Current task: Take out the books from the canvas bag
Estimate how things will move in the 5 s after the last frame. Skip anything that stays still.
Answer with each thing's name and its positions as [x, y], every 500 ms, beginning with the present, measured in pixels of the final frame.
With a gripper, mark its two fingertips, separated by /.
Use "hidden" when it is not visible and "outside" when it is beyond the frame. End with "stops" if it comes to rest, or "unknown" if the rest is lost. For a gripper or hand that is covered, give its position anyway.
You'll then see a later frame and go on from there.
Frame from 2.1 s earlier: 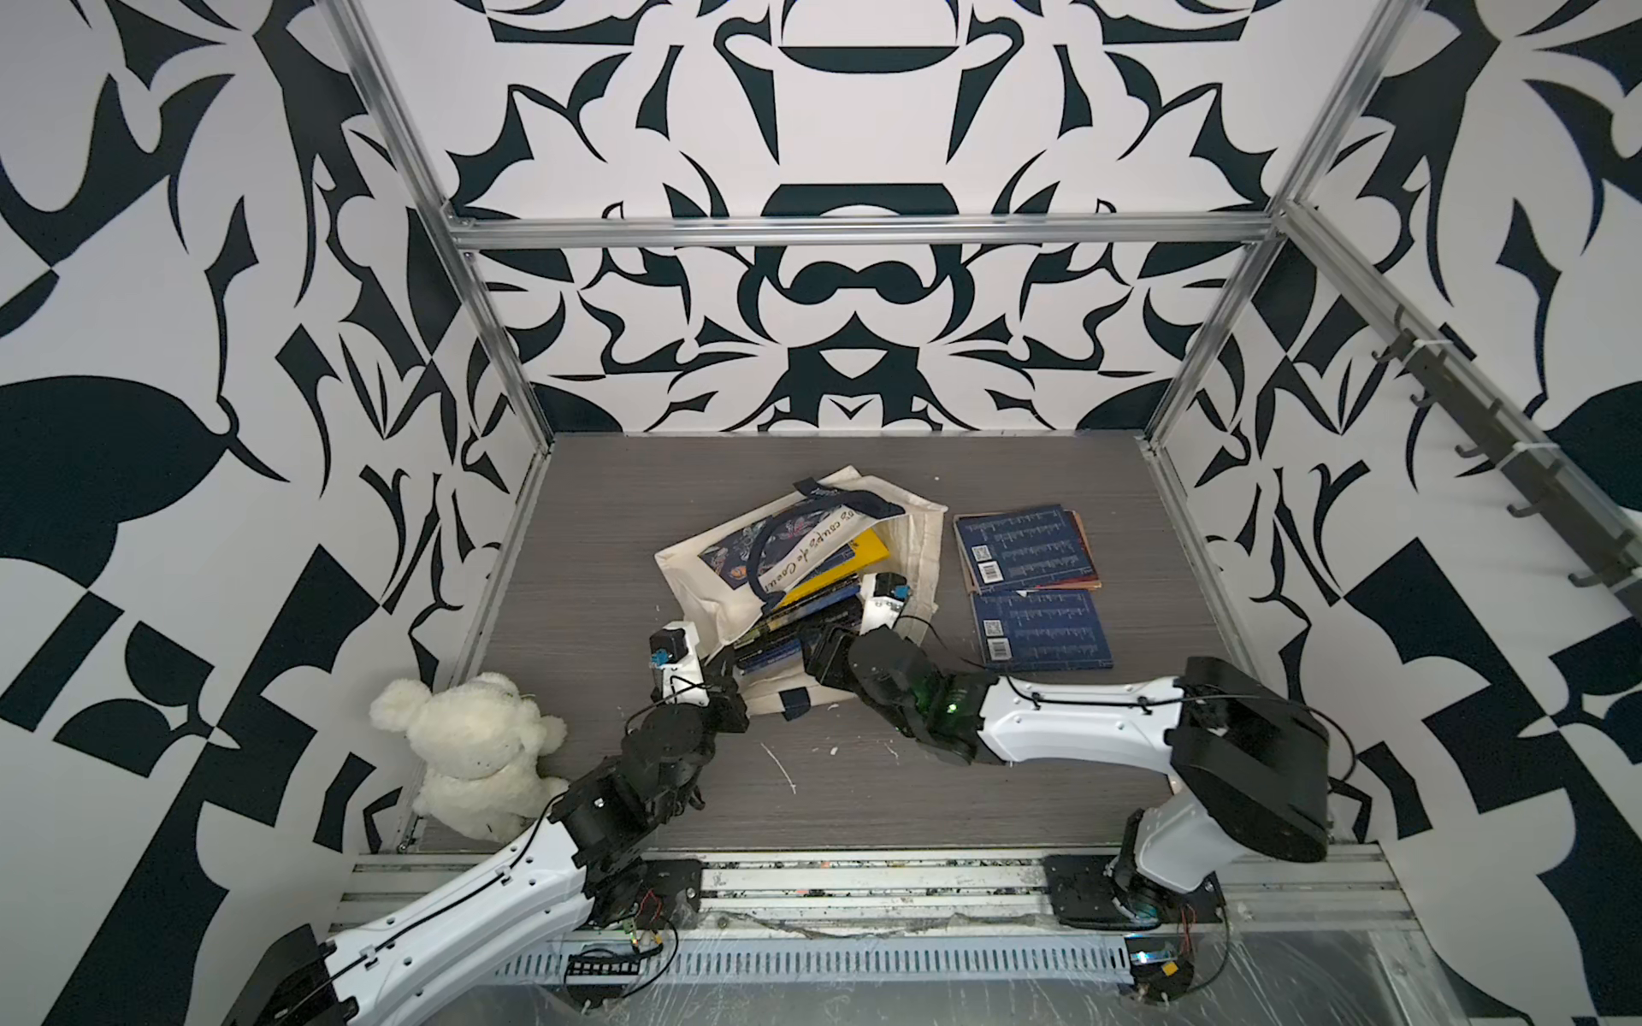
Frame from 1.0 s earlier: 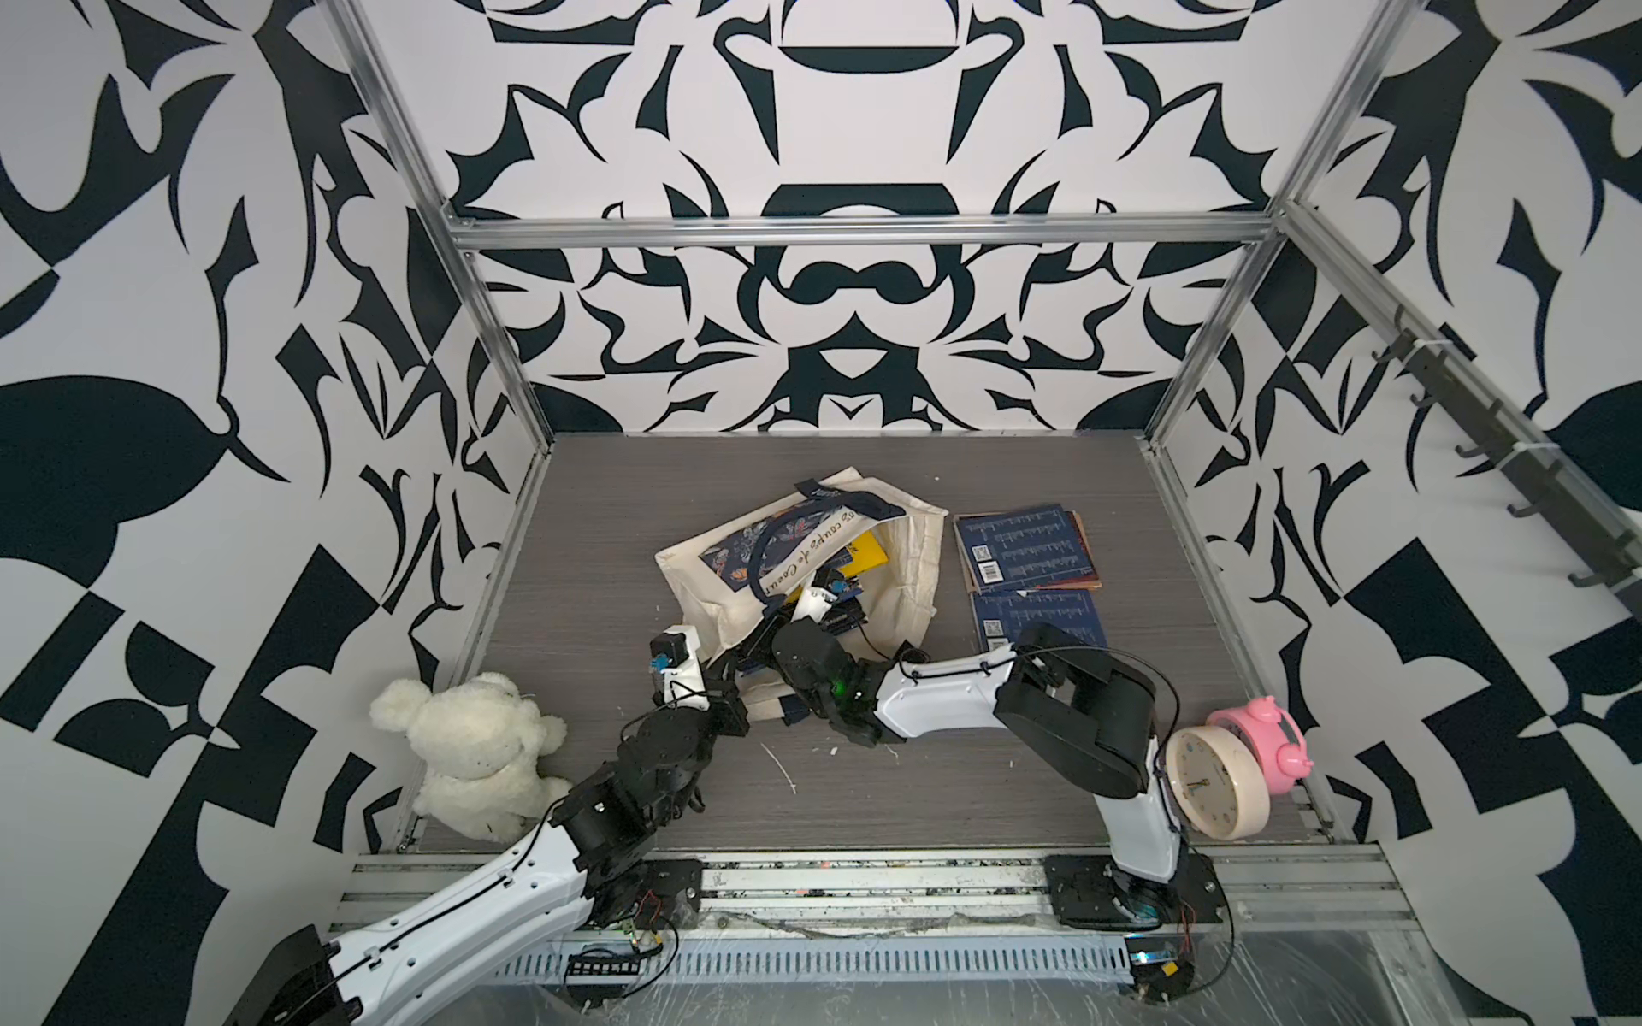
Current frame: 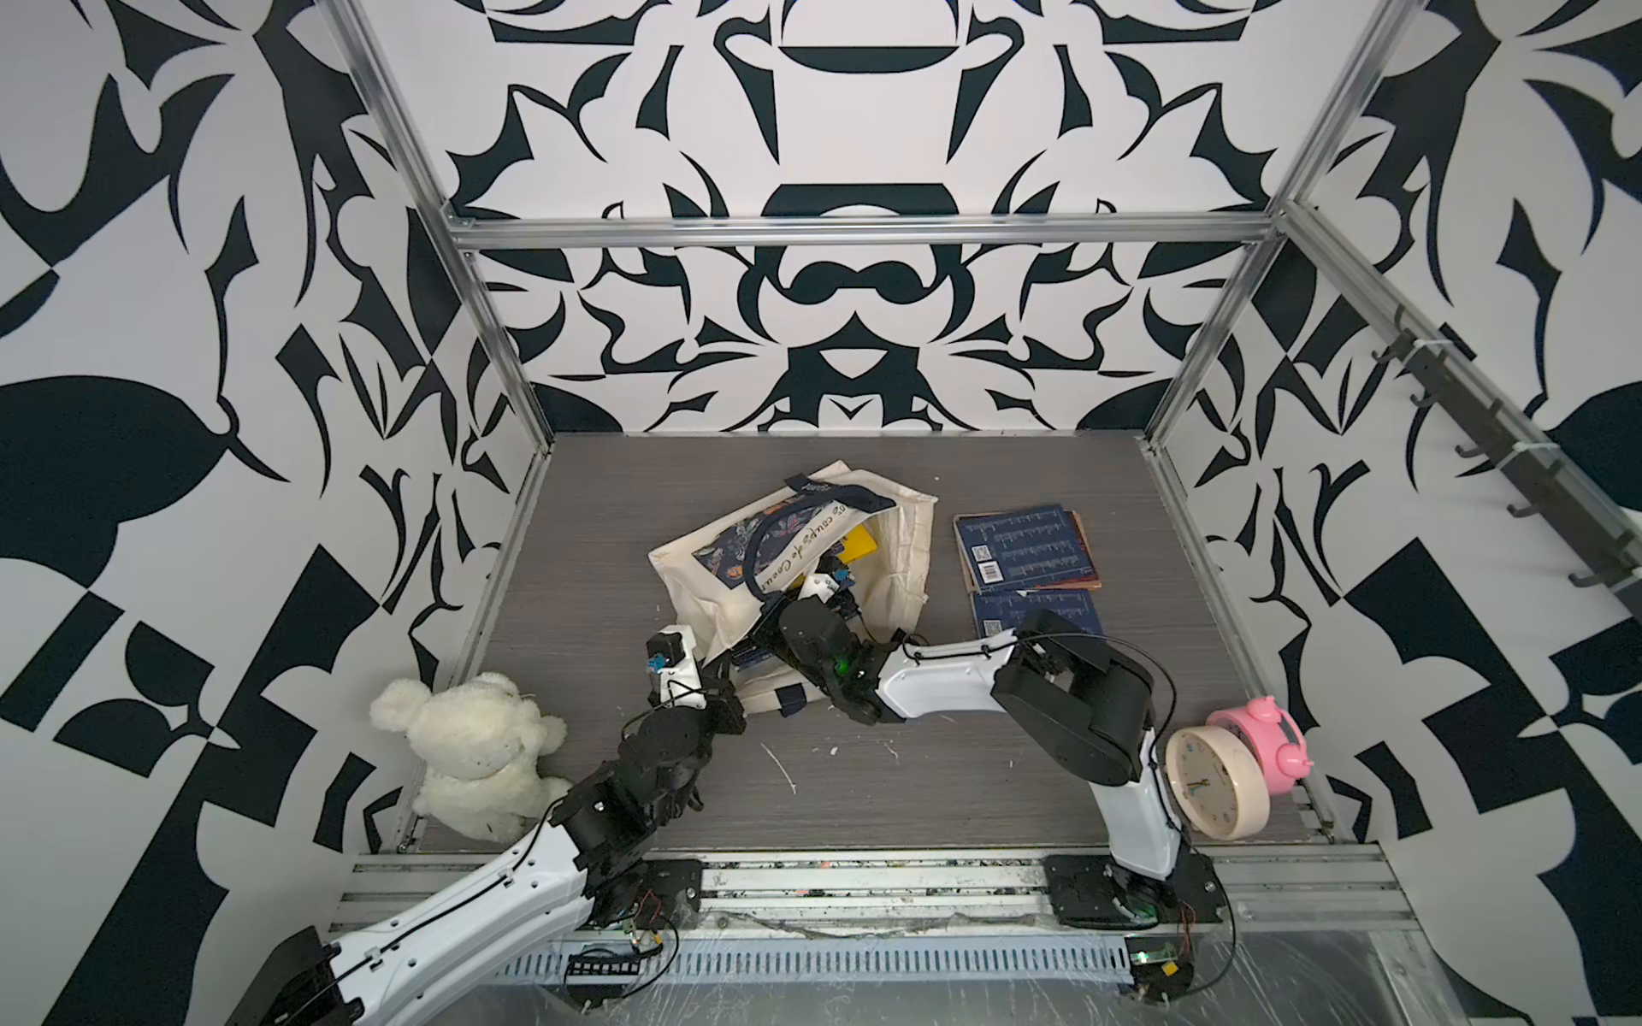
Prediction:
dark blue book: [798, 557] [798, 557] [798, 557] [798, 557] [798, 557] [798, 557] [798, 557] hidden [813, 553] [847, 554] [942, 551]
right gripper: [759, 587]/[767, 610] [767, 590]/[772, 608] [765, 593]/[772, 610] [757, 590]/[765, 610] [752, 593]/[759, 613] [754, 584]/[762, 604] [785, 577]/[791, 594] [815, 561]/[822, 576] [817, 558]/[823, 569] [850, 571]/[856, 579] [934, 591]/[942, 595]

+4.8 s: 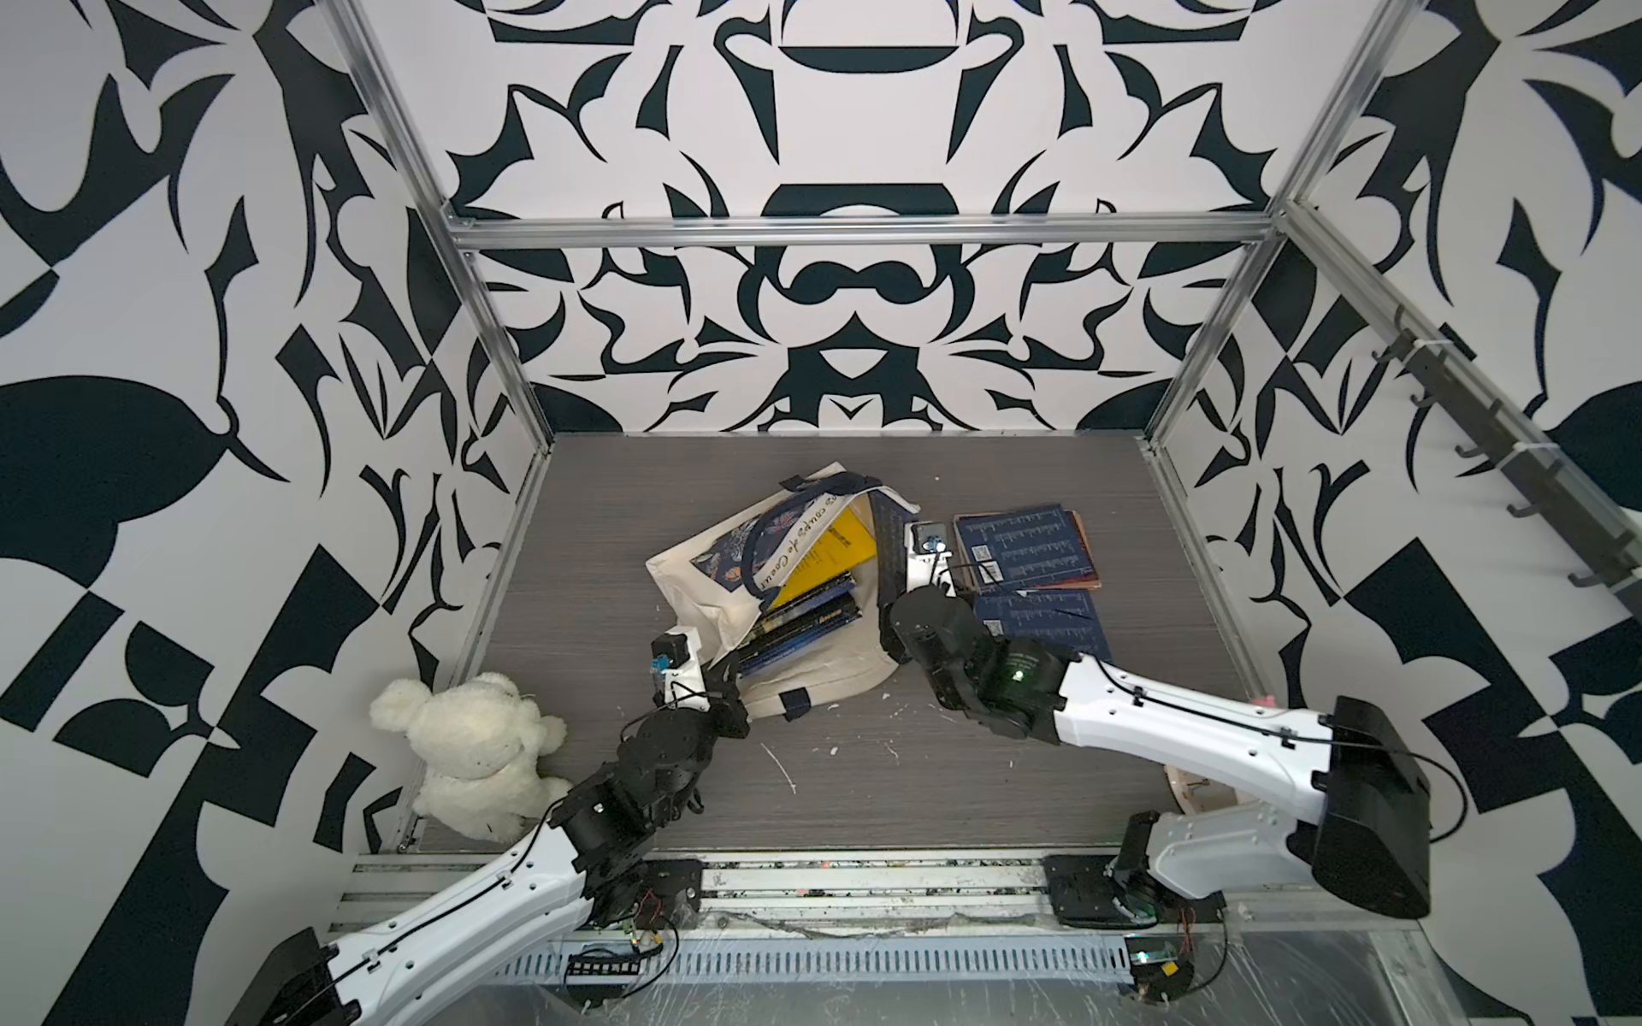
dark blue book: [885, 554] [1026, 546] [1067, 587] [1069, 624] [1057, 631] [1042, 625] stops
right gripper: [885, 590]/[893, 593] [1008, 593]/[1016, 598] [1051, 610]/[1057, 621] [1053, 634]/[1059, 644] [1039, 639]/[1045, 649] [1036, 628]/[1040, 641] [1022, 609]/[1027, 633] [1021, 609]/[1026, 635] [988, 611]/[995, 639] [867, 626]/[880, 659] [818, 595]/[829, 626]

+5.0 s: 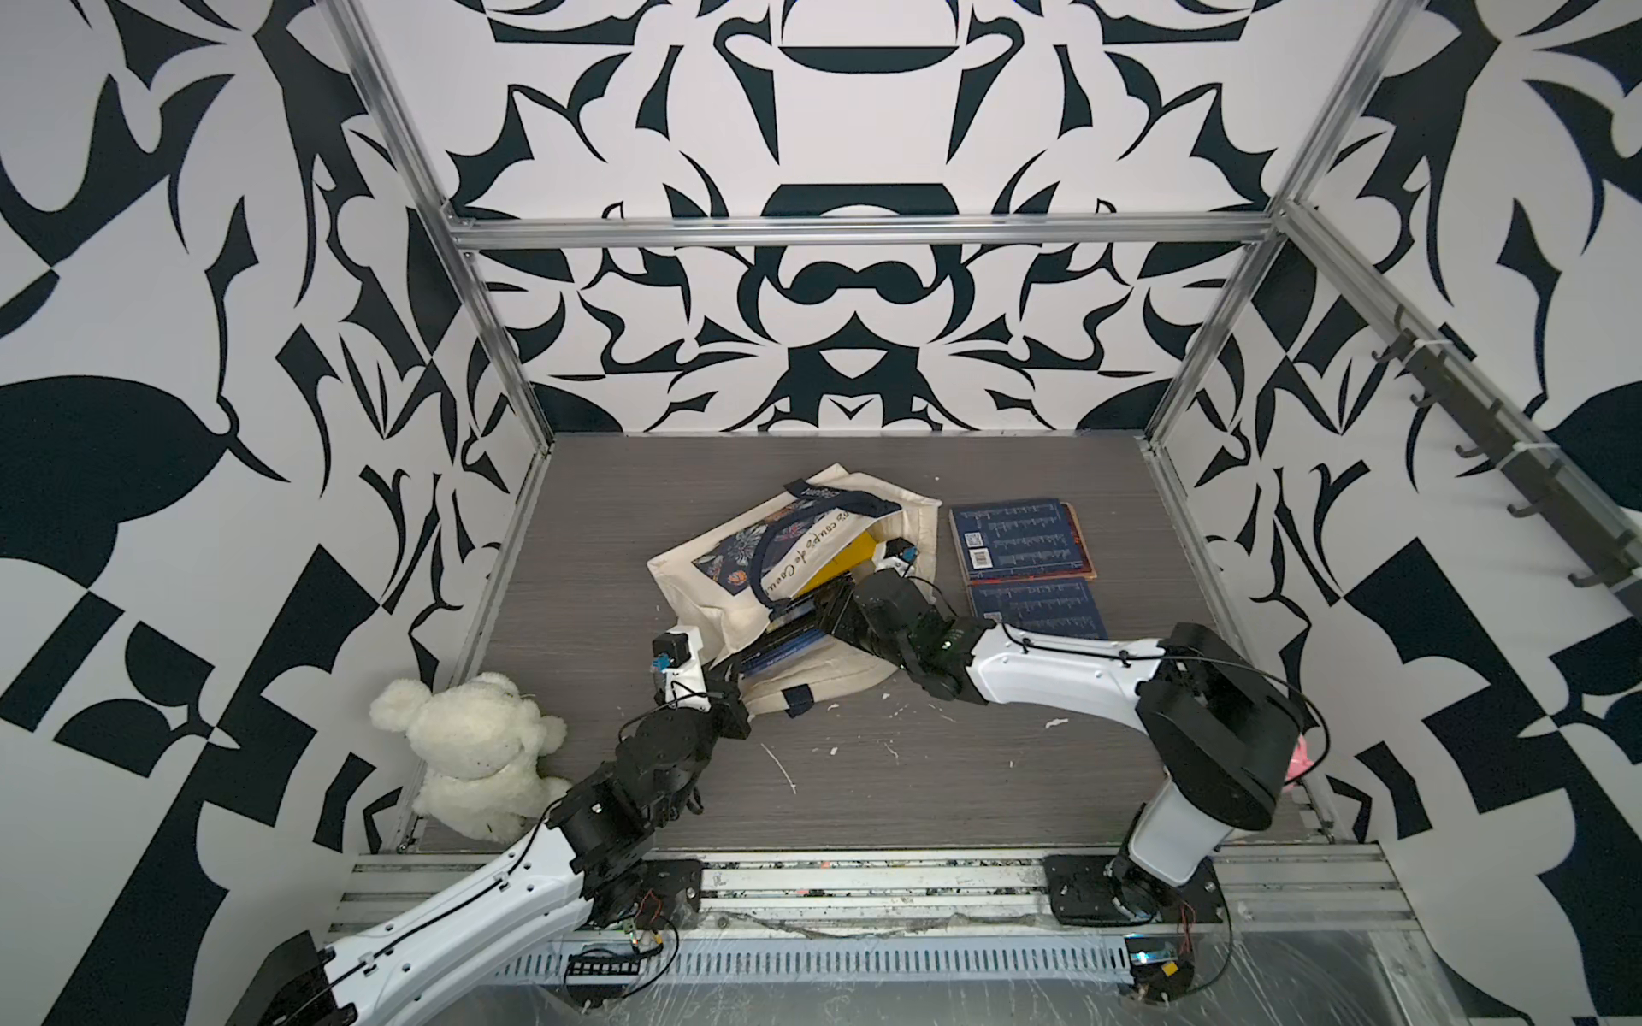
yellow book: [818, 557] [818, 557] hidden hidden hidden hidden [798, 582] [869, 585] [961, 587] [1067, 585] [1060, 605]
right gripper: [818, 595]/[829, 626] [833, 568]/[841, 596] [830, 561]/[838, 586] [825, 557]/[832, 581] [797, 570]/[805, 591] [793, 578]/[799, 594] [804, 586]/[811, 597] [878, 593]/[887, 604] [964, 597]/[973, 609] [1057, 595]/[1065, 610] [1052, 610]/[1057, 626]

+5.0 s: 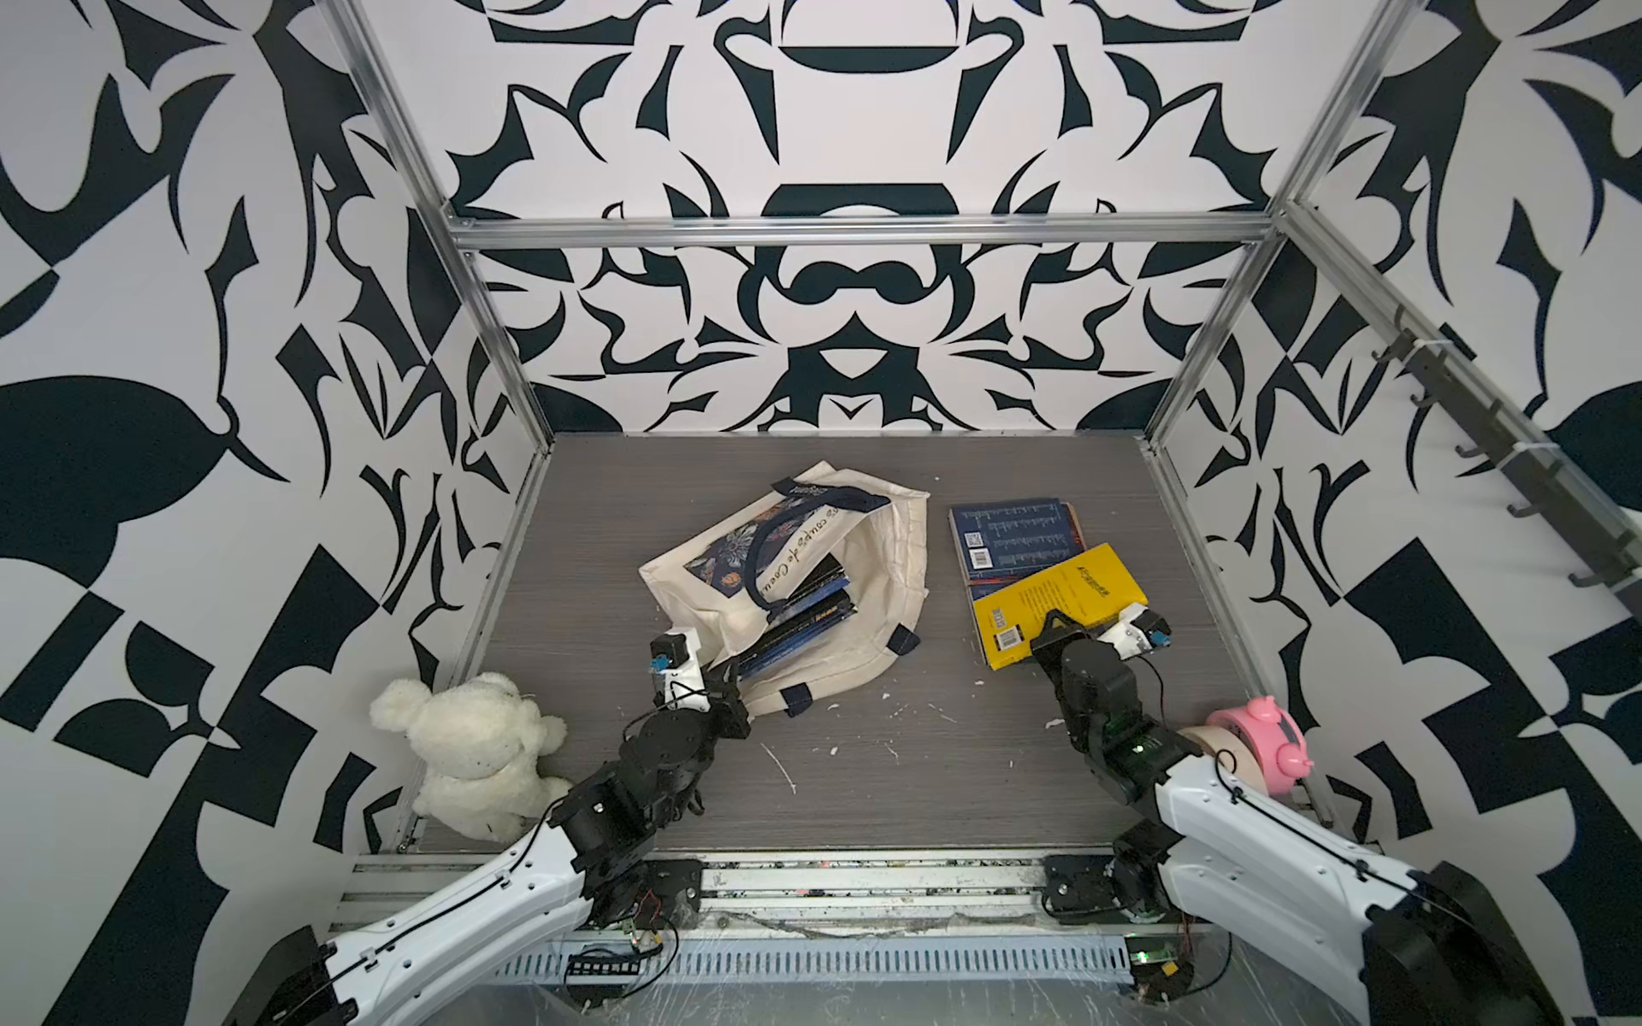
right gripper: [1052, 610]/[1057, 626] [1048, 621]/[1051, 634] [1044, 621]/[1047, 636] [1039, 621]/[1042, 644] [1012, 597]/[1014, 627] [905, 615]/[914, 653] [811, 629]/[820, 668] [777, 623]/[785, 657] [775, 605]/[783, 636] [775, 598]/[783, 626] [794, 594]/[795, 621]

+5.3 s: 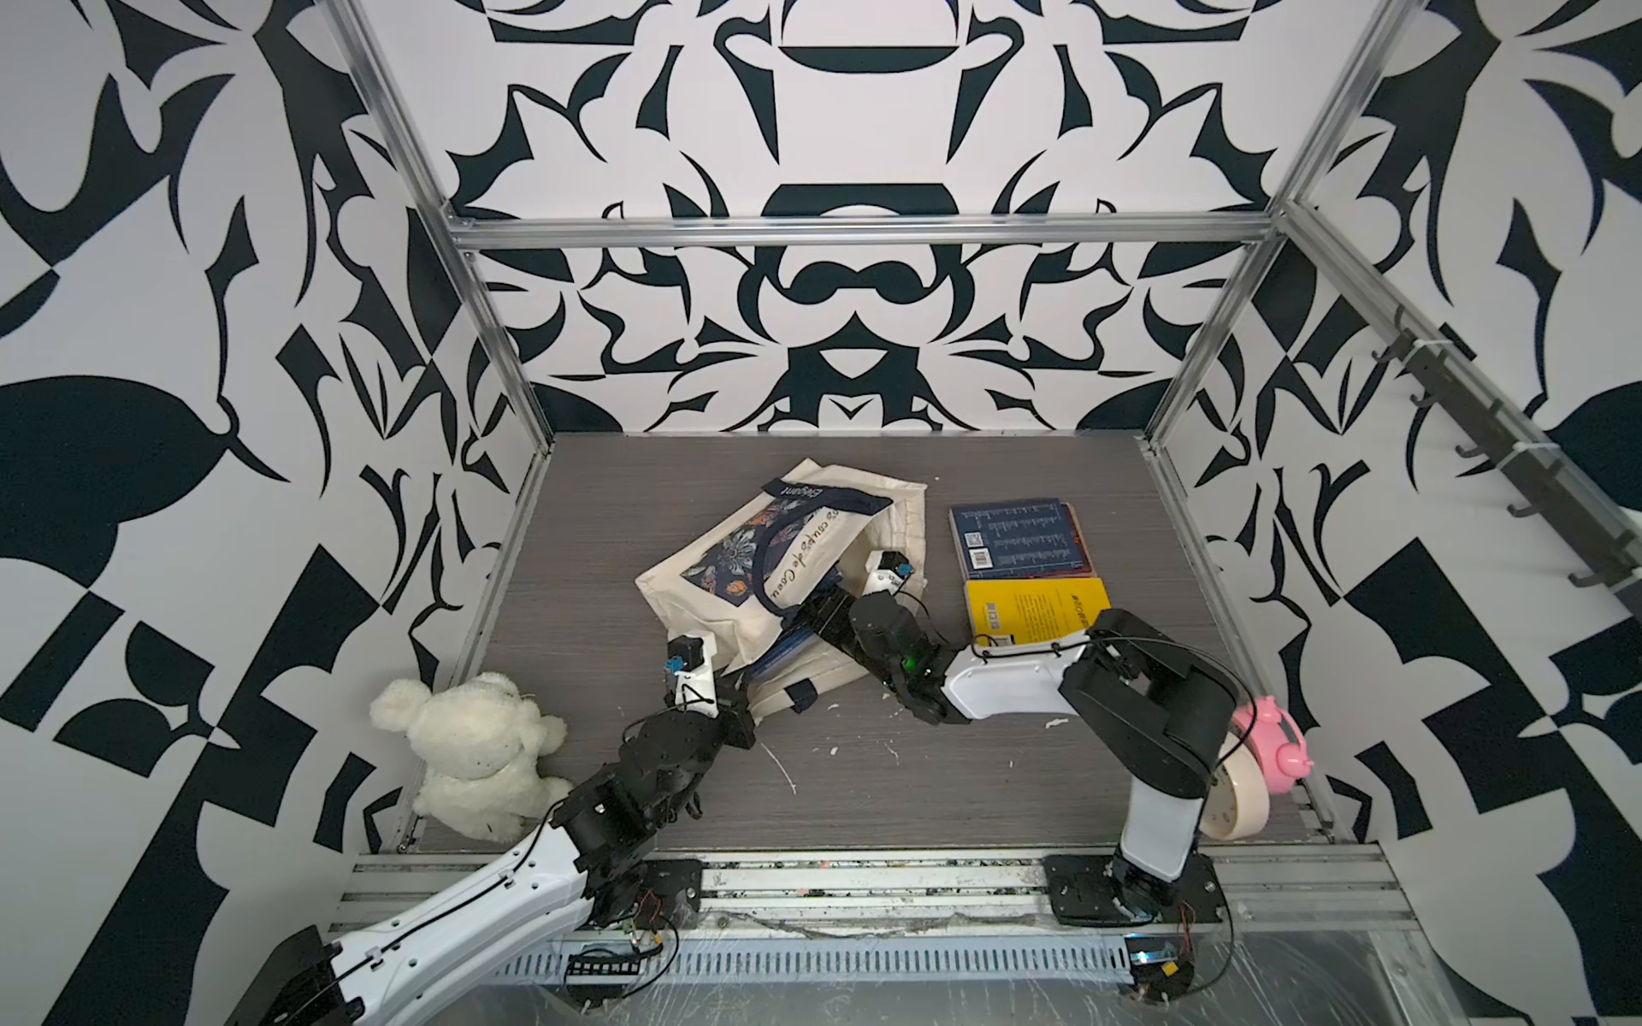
left gripper: [739, 667]/[747, 672] [739, 667]/[747, 672] [739, 667]/[747, 672] [739, 667]/[747, 672] [747, 671]/[754, 676] [766, 680]/[773, 685] [776, 682]/[783, 687] stops
right gripper: [806, 593]/[803, 618] [809, 589]/[800, 616] [812, 585]/[797, 614] [813, 583]/[795, 614] [811, 594]/[796, 623] [804, 618]/[798, 643] [812, 607]/[807, 633] [830, 588]/[824, 616] [854, 574]/[846, 599] stops

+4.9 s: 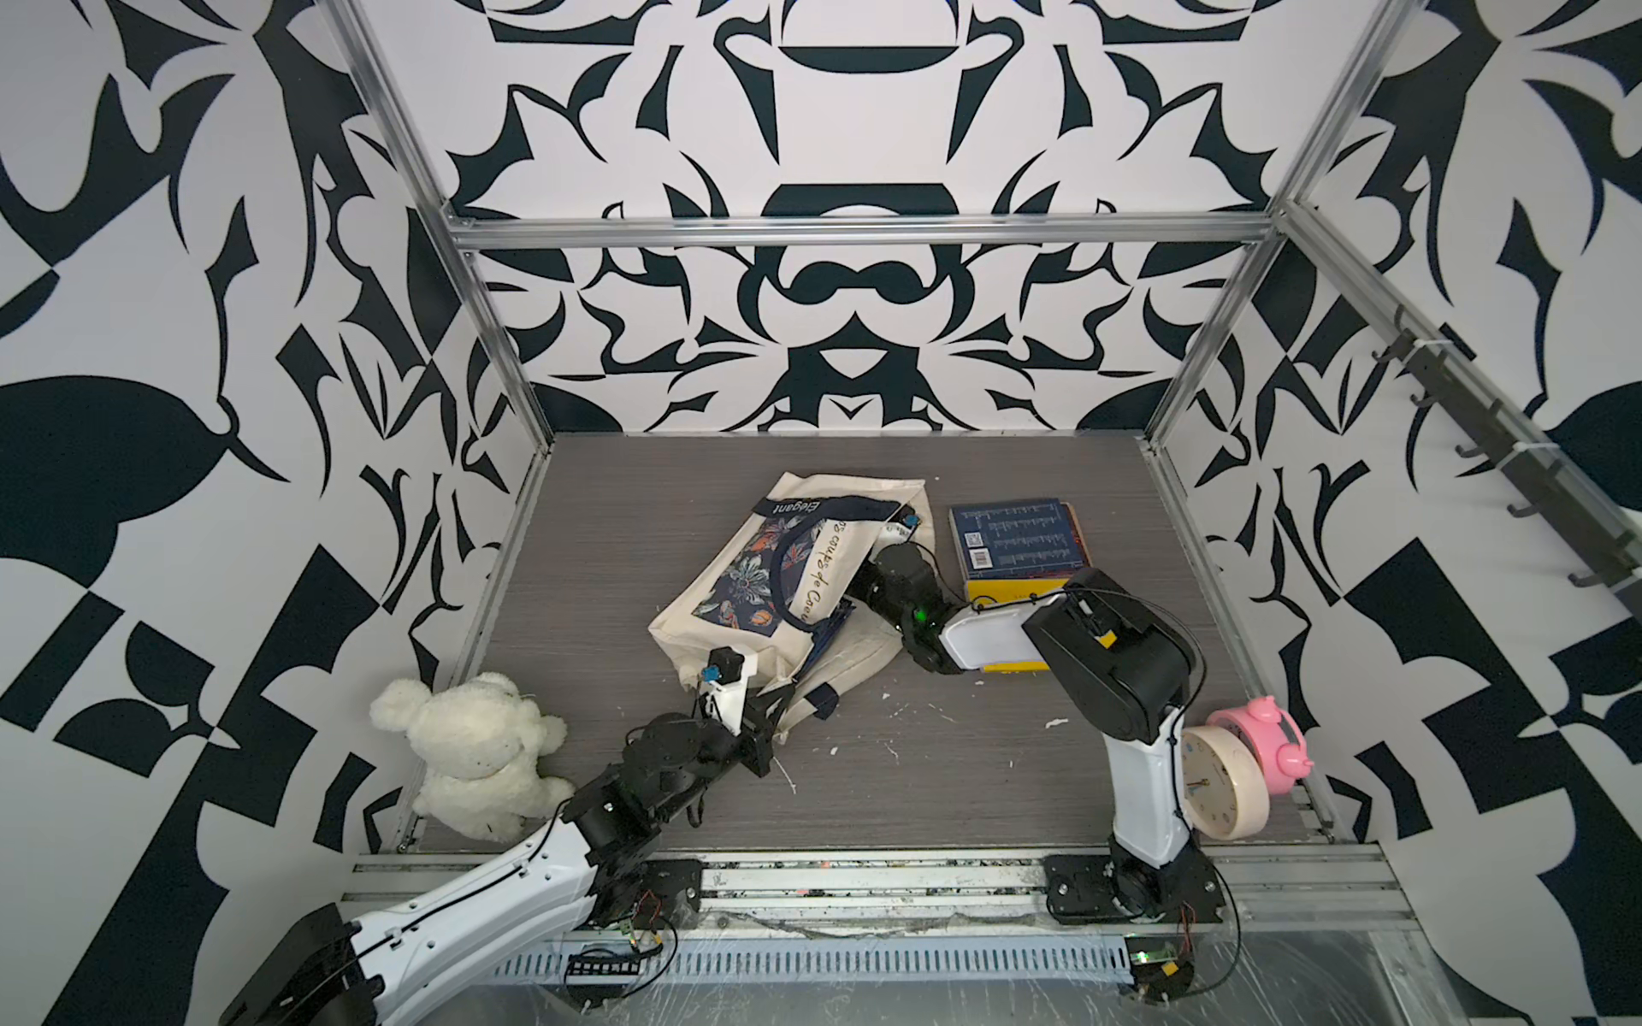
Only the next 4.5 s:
black book with gold lettering: hidden hidden hidden [826, 595] [888, 605] [965, 618] [1034, 598] [1074, 596] [1060, 613] [1051, 622]
left gripper: [785, 685]/[793, 690] [784, 683]/[791, 689] [775, 678]/[783, 683] [736, 658]/[744, 663] [714, 650]/[721, 656] stops
right gripper: [849, 564]/[842, 587] [828, 589]/[823, 607] [817, 608]/[816, 623] [846, 606]/[852, 619] [919, 606]/[927, 619] [990, 613]/[998, 626] [1054, 605]/[1062, 618] [1087, 604]/[1092, 620] [1070, 613]/[1075, 628] [1046, 628]/[1051, 642]

